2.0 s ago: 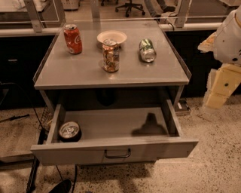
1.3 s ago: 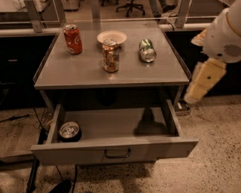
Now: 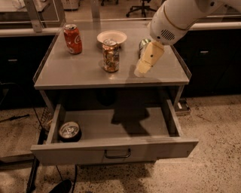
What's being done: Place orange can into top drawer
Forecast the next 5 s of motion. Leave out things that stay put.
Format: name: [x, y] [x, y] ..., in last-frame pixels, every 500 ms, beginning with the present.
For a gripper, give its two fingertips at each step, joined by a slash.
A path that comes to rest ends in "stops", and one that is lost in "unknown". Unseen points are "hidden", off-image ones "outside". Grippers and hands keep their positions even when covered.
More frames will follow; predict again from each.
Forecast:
robot gripper: [138, 74]/[148, 26] [129, 75]/[140, 30] [117, 72]/[128, 31] [105, 68]/[116, 31] [100, 69]/[110, 34] [100, 70]/[110, 35] [102, 70]/[112, 35] [104, 69]/[115, 35] [107, 69]/[117, 35] [107, 70]/[118, 38] [108, 72]/[118, 41]

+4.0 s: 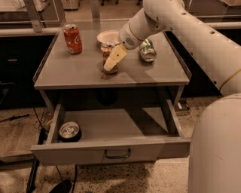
orange can: [109, 57] [109, 57] [109, 57] [109, 58] [108, 59] [107, 59] [106, 60] [110, 60] [114, 65] [117, 85] [122, 92]
robot gripper: [107, 69]/[117, 35] [107, 70]/[118, 38] [108, 72]/[118, 41] [107, 72]/[117, 44] [106, 68]/[112, 50] [104, 66]/[109, 54] [104, 67]/[108, 55] [107, 68]/[112, 54] [111, 74]/[116, 58] [114, 94]/[120, 78] [119, 101]/[124, 85]

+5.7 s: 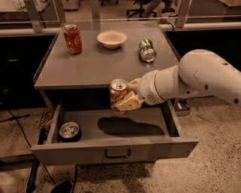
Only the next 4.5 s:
orange can: [119, 96] [116, 105] [114, 109] [113, 111] [115, 113] [116, 116] [117, 118] stops
robot gripper: [116, 106]/[121, 89] [113, 113]/[119, 98] [111, 117]/[117, 102] [111, 119]/[116, 105] [113, 121]/[117, 107] [114, 123]/[118, 109] [116, 125]/[120, 112] stops

